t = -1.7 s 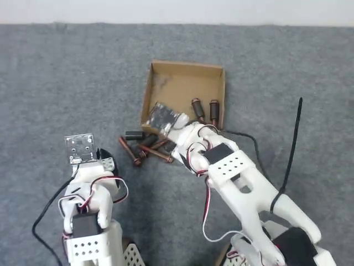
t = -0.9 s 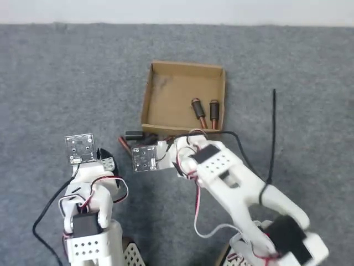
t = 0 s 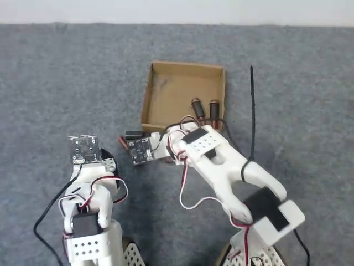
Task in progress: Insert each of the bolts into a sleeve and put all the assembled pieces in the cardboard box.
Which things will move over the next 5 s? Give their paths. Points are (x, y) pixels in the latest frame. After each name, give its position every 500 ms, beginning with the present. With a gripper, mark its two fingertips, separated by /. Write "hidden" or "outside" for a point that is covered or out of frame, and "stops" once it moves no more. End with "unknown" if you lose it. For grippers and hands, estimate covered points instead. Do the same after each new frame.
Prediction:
right gripper: (173, 155)/(170, 139) (173, 151)/(171, 140) (187, 141)/(189, 134) (204, 130)/(211, 125) (232, 129)/(242, 126) (241, 142)/(250, 140) (256, 145)/(266, 144) (257, 148)/(267, 147) (255, 151)/(265, 150) stops

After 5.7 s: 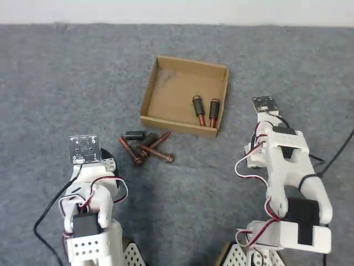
copper bolt: (157, 154) (157, 154) (157, 154) (157, 154) (157, 154) (157, 154) (154, 153) (154, 155) (162, 160) hidden hidden
left gripper: (98, 149)/(101, 149) (91, 144)/(94, 144) (89, 141)/(94, 141) (111, 145)/(116, 145) (127, 148)/(134, 146) (133, 151)/(147, 144) (139, 152)/(157, 140) (149, 153)/(162, 146) (161, 158)/(168, 158) (174, 161)/(180, 163) (187, 164)/(192, 167)

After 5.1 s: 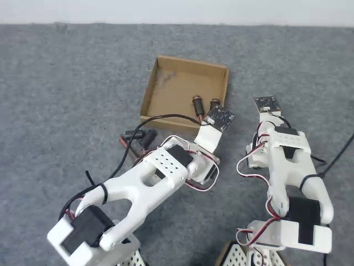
copper bolt: hidden hidden (201, 163) (191, 150) (186, 150) (186, 151) (184, 153) (179, 161) (175, 170) (158, 168) (159, 168)
left gripper: (189, 165)/(195, 168) (186, 177)/(192, 181) (188, 166)/(193, 169) (178, 151)/(184, 149) (177, 151)/(184, 147) (177, 151)/(188, 148) (176, 151)/(184, 148) (174, 156)/(181, 155) (172, 161)/(179, 162) (154, 159)/(161, 159) (155, 160)/(165, 160)

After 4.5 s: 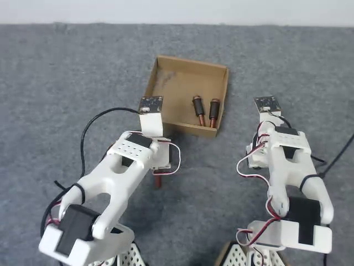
black sleeve: hidden hidden hidden hidden hidden hidden hidden hidden (202, 70) (190, 96) (193, 118)
copper bolt: (158, 168) (159, 168) (161, 168) (161, 169) (146, 165) (129, 159) (127, 158) stops
left gripper: (154, 159)/(161, 159) (155, 160)/(165, 160) (158, 158)/(166, 159) (158, 158)/(165, 159) (142, 155)/(148, 154) (123, 149)/(130, 147) (121, 149)/(127, 146) stops
right gripper: (257, 149)/(267, 147) (257, 149)/(267, 147) (257, 149)/(267, 147) (257, 149)/(267, 147) (257, 149)/(267, 147) (251, 134)/(260, 133) (243, 98)/(253, 96) (224, 81)/(234, 78) (196, 71)/(208, 69) (184, 98)/(196, 94) (187, 119)/(200, 115)

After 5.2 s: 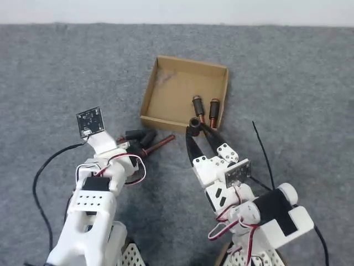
black sleeve: (194, 126) (182, 133) (172, 141) (169, 144) (169, 144) (169, 144) (170, 142) (171, 142) (172, 142) hidden (175, 141)
copper bolt: (126, 157) (127, 142) (144, 115) (155, 114) (155, 115) (159, 119) (160, 120) (164, 125) (167, 129) (169, 135) (172, 139)
left gripper: (119, 147)/(126, 145) (122, 132)/(130, 130) (138, 107)/(148, 107) (149, 107)/(160, 107) (149, 108)/(161, 109) (153, 112)/(165, 112) (154, 113)/(166, 114) (158, 118)/(170, 119) (161, 123)/(174, 125) (163, 128)/(176, 130) (164, 130)/(183, 136)
right gripper: (188, 127)/(201, 124) (176, 135)/(189, 130) (166, 143)/(179, 137) (163, 147)/(174, 140) (163, 147)/(174, 140) (163, 147)/(174, 140) (164, 145)/(176, 138) (165, 145)/(177, 138) (166, 144)/(179, 138) (166, 144)/(179, 138) (169, 143)/(182, 137)

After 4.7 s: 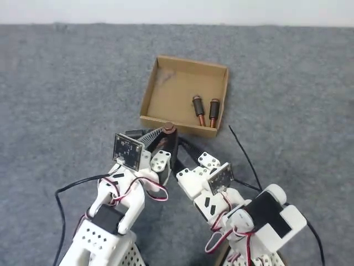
black sleeve: hidden (175, 141) (177, 140) (178, 140) (180, 139) (181, 133) (176, 109) (173, 87) (175, 76) hidden hidden
copper bolt: (169, 136) (175, 141) (177, 141) (178, 141) (180, 140) (182, 134) (177, 111) (174, 90) (177, 82) (184, 95) (193, 108)
left gripper: (164, 129)/(176, 131) (165, 130)/(187, 140) (157, 118)/(182, 126) (119, 109)/(133, 111) (89, 121)/(94, 120) (81, 142)/(85, 141) (86, 146)/(90, 145) stops
right gripper: (166, 144)/(179, 138) (171, 142)/(184, 136) (172, 141)/(184, 135) (172, 141)/(185, 135) (174, 139)/(187, 133) (175, 133)/(189, 127) (170, 109)/(183, 104) (167, 88)/(179, 83) (170, 81)/(181, 77) (177, 93)/(187, 88) (185, 102)/(195, 98)

